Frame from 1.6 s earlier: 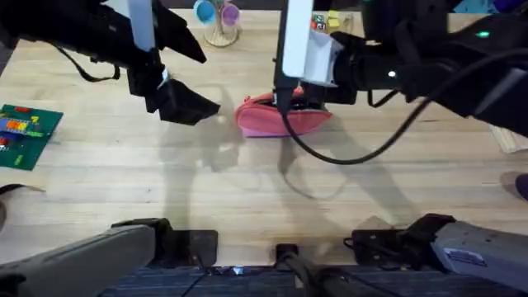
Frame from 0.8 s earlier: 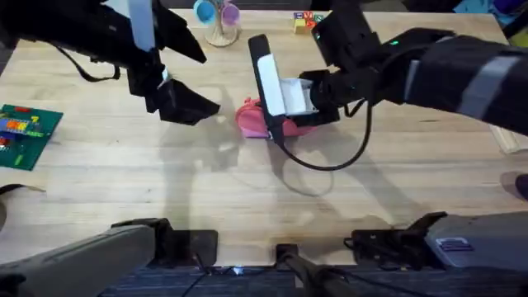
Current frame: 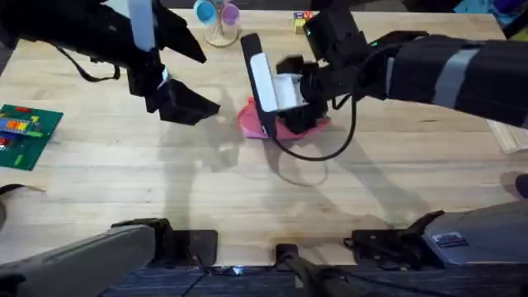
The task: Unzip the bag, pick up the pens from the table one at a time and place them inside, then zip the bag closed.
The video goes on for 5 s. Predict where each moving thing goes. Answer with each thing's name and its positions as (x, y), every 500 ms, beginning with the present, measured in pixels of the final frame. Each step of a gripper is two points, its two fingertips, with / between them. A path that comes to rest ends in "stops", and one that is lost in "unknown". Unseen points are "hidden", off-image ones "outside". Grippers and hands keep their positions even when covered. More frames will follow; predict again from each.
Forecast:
robot's left gripper: (206, 61)/(219, 103) (206, 61)/(219, 103) (205, 61)/(217, 104) (184, 44)/(201, 86) (180, 58)/(190, 96) (197, 75)/(199, 108) stops
robot's right gripper: (284, 116)/(278, 91) (283, 117)/(276, 80) (295, 122)/(293, 81) (300, 110)/(307, 68) (295, 105)/(313, 66) (286, 103)/(311, 72) (284, 102)/(311, 73) (270, 87)/(298, 62) (247, 85)/(274, 62) (240, 91)/(268, 76) (231, 105)/(259, 89)

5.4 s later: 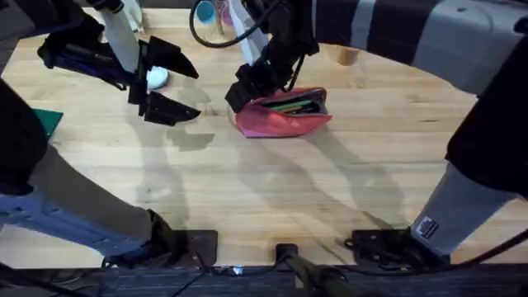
robot's left gripper: (198, 76)/(200, 109) (198, 76)/(200, 109) (198, 76)/(200, 109) (198, 76)/(200, 109) (198, 76)/(200, 109) (198, 76)/(200, 109) (199, 78)/(201, 110) (208, 80)/(208, 112) (226, 89)/(224, 114) (244, 90)/(242, 113) (250, 95)/(249, 108)
robot's right gripper: (237, 108)/(252, 100) (240, 106)/(245, 103) (242, 104)/(243, 104) (241, 95)/(242, 95) (242, 96)/(242, 96) (243, 96)/(243, 96) (242, 94)/(242, 94) (241, 94)/(241, 94) (239, 88)/(239, 88) stops

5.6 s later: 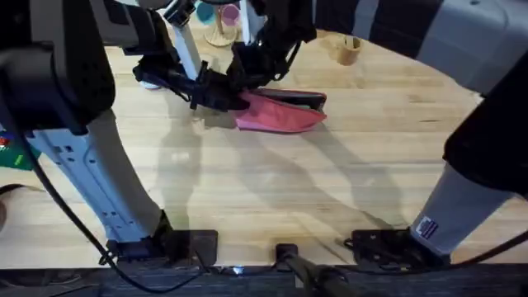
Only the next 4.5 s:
pink zippered pouch: (279, 111) (280, 107) (284, 105) (287, 103) (290, 106) (288, 108) (284, 109) (281, 111) stops
robot's left gripper: (249, 101)/(249, 101) (251, 97)/(251, 97) (254, 94)/(254, 94) (255, 95)/(255, 95) (261, 96)/(261, 96) (265, 99)/(265, 99) (265, 99)/(265, 99) (249, 100)/(249, 100) (250, 90)/(249, 111) (246, 82)/(245, 104)
robot's right gripper: (240, 88)/(240, 88) (250, 80)/(250, 80) (265, 76)/(265, 76) (308, 78)/(308, 78) (328, 87)/(328, 87) (334, 103)/(334, 103) (339, 98)/(339, 98) (348, 79)/(384, 86) (335, 76)/(374, 71) (339, 77)/(378, 65)

